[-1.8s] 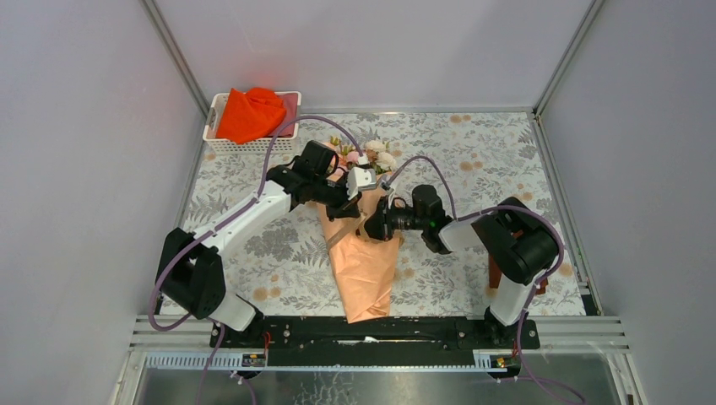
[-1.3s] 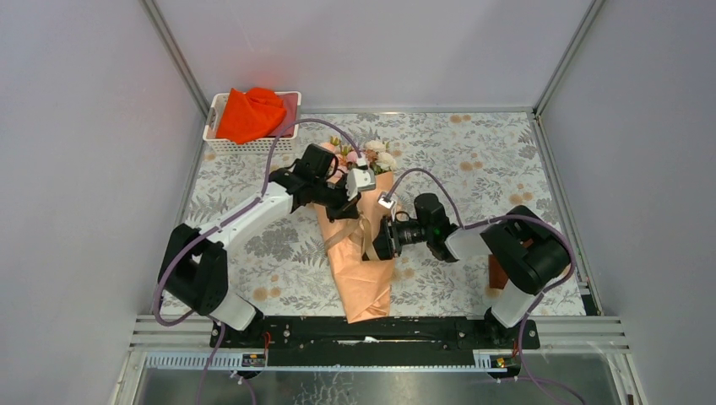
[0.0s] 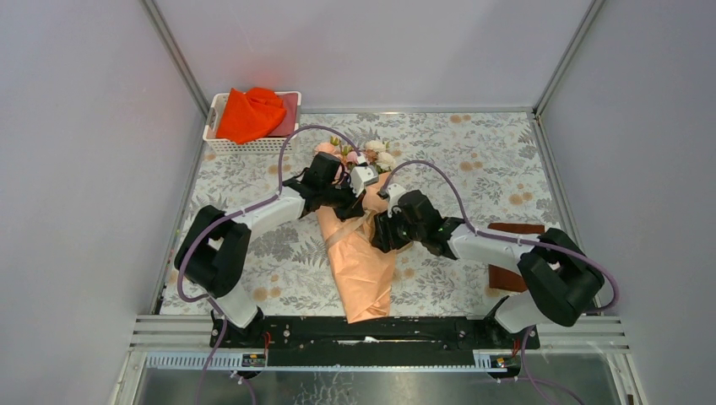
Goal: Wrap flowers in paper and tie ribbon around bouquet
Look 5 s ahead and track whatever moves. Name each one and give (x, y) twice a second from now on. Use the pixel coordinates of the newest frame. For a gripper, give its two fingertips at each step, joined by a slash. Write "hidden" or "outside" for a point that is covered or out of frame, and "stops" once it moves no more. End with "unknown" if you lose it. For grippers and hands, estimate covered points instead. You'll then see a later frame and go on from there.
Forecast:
peach paper-wrapped flower bouquet: (359, 226) (359, 225) (359, 224) (359, 224) (358, 206) (357, 207) (359, 207) stops
tan ribbon: (356, 226) (355, 218) (357, 213) (358, 218) (363, 220) (358, 226) (351, 220) (342, 214) (334, 207) (344, 211) (345, 216)
robot's left gripper: (363, 212)/(363, 212) (357, 205)/(357, 205) (339, 188)/(339, 188) (316, 184)/(316, 184) (265, 216)/(265, 216) (238, 226)/(238, 226) (332, 185)/(338, 204) (388, 241)/(378, 269) (377, 258)/(368, 273) (366, 232)/(355, 263) (369, 177)/(377, 206)
robot's right gripper: (372, 243)/(383, 236) (377, 241)/(377, 241) (395, 230)/(395, 230) (400, 231)/(400, 231) (486, 220)/(486, 220) (478, 232)/(478, 232) (428, 180)/(428, 180) (397, 128)/(397, 128) (365, 133)/(365, 133) (371, 146)/(371, 146) (372, 143)/(372, 143)

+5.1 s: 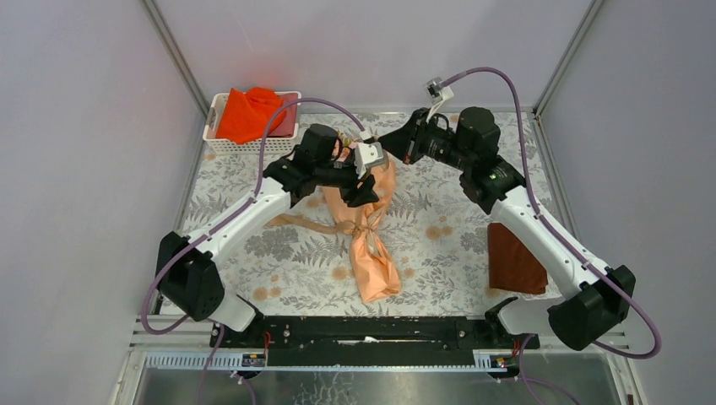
robot's left gripper: (373, 180)/(378, 197) (366, 184)/(366, 184) (370, 191)/(370, 191) (368, 192)/(368, 192) (368, 187)/(368, 187) (360, 181)/(370, 200) (287, 205)/(296, 230) (285, 217)/(285, 217) (253, 210)/(253, 210) (249, 209)/(249, 209) (302, 209)/(302, 209)
robot's right gripper: (375, 141)/(375, 141) (389, 211)/(398, 208) (368, 254)/(372, 252) (369, 255)/(379, 251) (353, 222)/(366, 212) (355, 207)/(355, 207) (353, 208)/(353, 208) (355, 208)/(355, 208) (407, 232)/(407, 232) (404, 234)/(404, 234) (405, 228)/(419, 229)

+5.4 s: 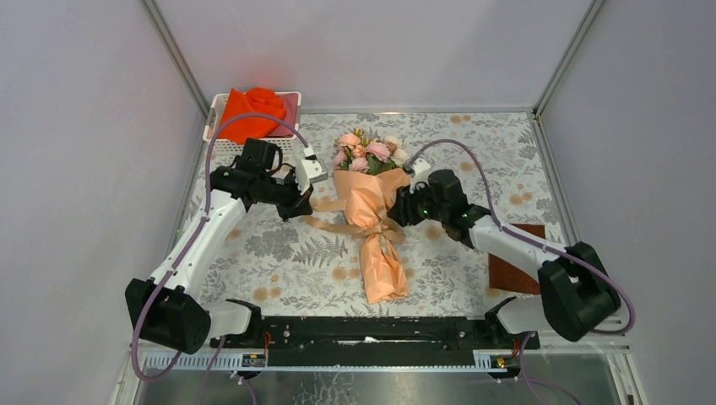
tan ribbon: (356, 225) (355, 225) (361, 223) (365, 216) (352, 208) (350, 207) (351, 207) (353, 215) (355, 231) (369, 229) (378, 230)
robot's left gripper: (313, 212)/(313, 212) (312, 216)/(312, 216) (312, 212)/(312, 212) (317, 196)/(317, 196) (319, 190)/(319, 190) (316, 186)/(316, 186) (314, 184)/(314, 184) (289, 208)/(303, 225) (282, 226)/(297, 250) (344, 220)/(356, 246) (363, 224)/(373, 236)
robot's right gripper: (387, 213)/(396, 209) (376, 212)/(387, 204) (387, 205)/(387, 205) (442, 218)/(464, 222) (349, 238)/(359, 218) (341, 230)/(344, 223) (348, 226)/(349, 224) (358, 222)/(358, 222) (359, 223)/(359, 223) (358, 217)/(358, 217) (360, 215)/(360, 215)

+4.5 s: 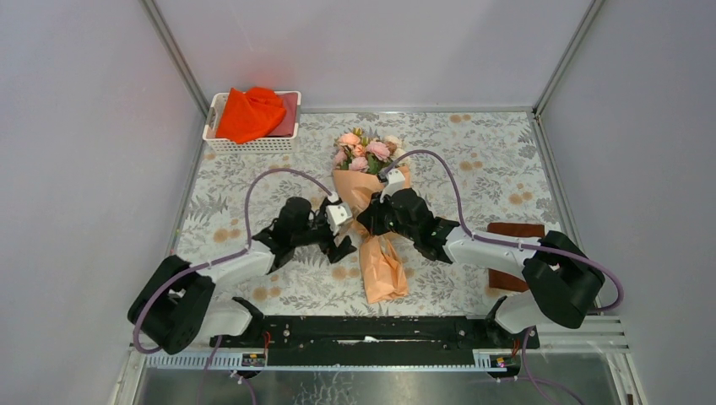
tan ribbon: (370, 229) (378, 230) (380, 230) (386, 230) (391, 231) (390, 229) (384, 226) (360, 223) (340, 221) stops
robot's left gripper: (345, 221)/(357, 247) (363, 224)/(373, 236) (364, 220)/(369, 224) (369, 222)/(369, 222) (368, 228)/(368, 228) (368, 229)/(368, 229) (367, 238)/(367, 238) stops
robot's right gripper: (358, 217)/(358, 217) (360, 215)/(360, 215) (360, 214)/(360, 214) (367, 216)/(378, 213) (438, 225)/(460, 227) (450, 228)/(450, 228) (392, 172)/(392, 172) (321, 180)/(322, 180) (353, 201)/(376, 192) (354, 232)/(373, 227) (358, 239)/(358, 239)

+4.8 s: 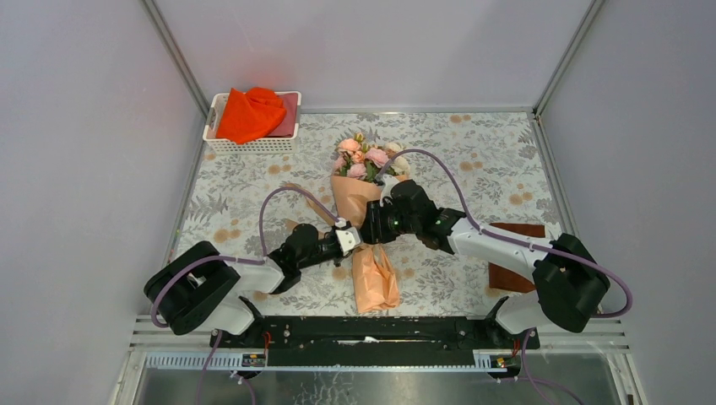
tan ribbon: (339, 222) (339, 229) (336, 231) (335, 230) (347, 233) (371, 252) (381, 268) (379, 274) stops
robot's left gripper: (365, 241)/(365, 241) (357, 207)/(363, 237) (297, 182)/(293, 205) (298, 181)/(289, 201) (292, 214)/(292, 214) (383, 295)/(383, 295) (424, 268)/(417, 294) (348, 204)/(357, 236) (304, 193)/(324, 212) (356, 249)/(353, 270) (360, 260)/(354, 277)
robot's right gripper: (356, 238)/(362, 236) (367, 236)/(367, 236) (367, 233)/(367, 233) (368, 232)/(368, 232) (367, 227)/(367, 227) (368, 223)/(368, 223) (369, 221)/(369, 221) (361, 230)/(361, 230) (329, 258)/(341, 252) (361, 222)/(369, 218) (369, 233)/(371, 232)

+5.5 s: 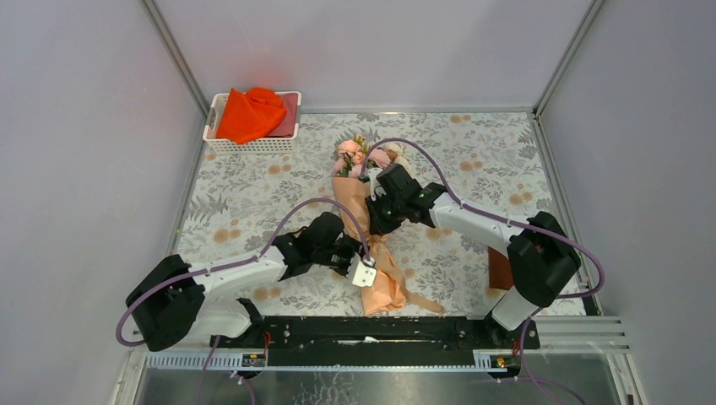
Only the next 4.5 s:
tan ribbon: (387, 272) (392, 270) (395, 272) (397, 272) (393, 263) (392, 259) (393, 255) stops
robot's left gripper: (368, 251)/(364, 265) (365, 250)/(365, 253) (374, 247)/(370, 263) (372, 255)/(372, 255) (372, 239)/(372, 239) (372, 243)/(372, 243) (371, 248)/(371, 248) (372, 246)/(372, 246) stops
robot's right gripper: (371, 231)/(371, 231) (374, 235)/(374, 235) (373, 237)/(373, 237) (376, 237)/(376, 237) (378, 242)/(378, 242) (371, 226)/(378, 223) (377, 239)/(382, 236) (382, 227)/(382, 227) (376, 235)/(376, 235) (385, 217)/(387, 216)

